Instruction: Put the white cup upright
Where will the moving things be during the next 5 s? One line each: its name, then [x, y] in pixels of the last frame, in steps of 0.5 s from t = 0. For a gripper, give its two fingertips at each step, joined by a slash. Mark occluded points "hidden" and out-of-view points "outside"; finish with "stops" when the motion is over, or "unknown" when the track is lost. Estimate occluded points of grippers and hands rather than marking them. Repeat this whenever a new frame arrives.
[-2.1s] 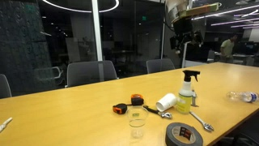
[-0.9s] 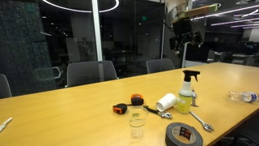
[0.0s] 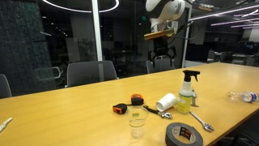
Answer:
white cup: [166, 102] [166, 102] [166, 102] [166, 102] [167, 102] [167, 103] [167, 103] [170, 104] [171, 103] [174, 100] [175, 92]
gripper: [172, 66]/[156, 68] [160, 78]/[148, 80] [160, 85]/[149, 87] [170, 88]/[158, 90] [177, 91]/[164, 91] [176, 96]/[164, 95] [176, 99]/[164, 97] [176, 102]/[164, 100] [174, 102]/[167, 101] [176, 98]/[174, 98] [179, 88]/[177, 88]

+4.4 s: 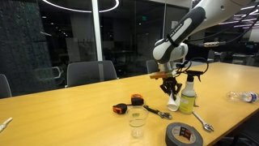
white cup: [174, 102] [175, 94] [176, 86] [175, 83] [172, 83] [169, 83] [169, 83] [169, 85] stops
gripper: [175, 100]/[172, 99] [179, 90]/[177, 90] [178, 82]/[176, 82] [175, 81]/[174, 81] [169, 85]/[168, 86] [167, 84]/[166, 84] [167, 82]/[167, 82] [167, 84]/[167, 84] stops

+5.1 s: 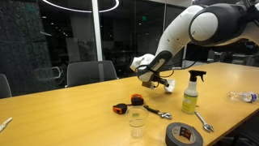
gripper: [168, 85]/[168, 85] [169, 85]/[167, 85] [171, 86]/[165, 85] [170, 86]/[163, 85] [166, 89]/[159, 88] [157, 79]/[148, 79] [159, 55]/[147, 58] [180, 37]/[162, 42] [201, 39]/[183, 44] [203, 52]/[185, 57] [201, 56]/[183, 60]

